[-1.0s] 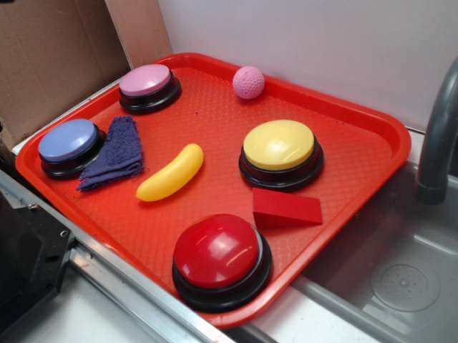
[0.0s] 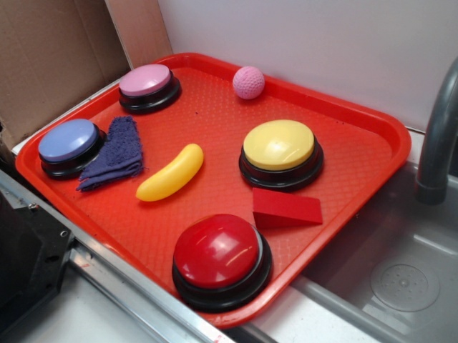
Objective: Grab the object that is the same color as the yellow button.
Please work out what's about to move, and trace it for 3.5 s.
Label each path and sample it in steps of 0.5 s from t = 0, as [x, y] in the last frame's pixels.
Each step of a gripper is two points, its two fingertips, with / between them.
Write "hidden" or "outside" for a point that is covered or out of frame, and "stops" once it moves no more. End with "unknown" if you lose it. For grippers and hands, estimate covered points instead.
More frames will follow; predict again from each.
yellow toy banana: [172, 174] [172, 174] [172, 174] [172, 173] [171, 173] [147, 150] [124, 127] [30, 64]
robot's right gripper: outside [123, 49]/[160, 73] [149, 120]/[175, 145] [165, 157]/[190, 182] [167, 173]/[192, 197] [168, 179]/[186, 194] [114, 135]/[136, 148] [18, 46]/[44, 54]

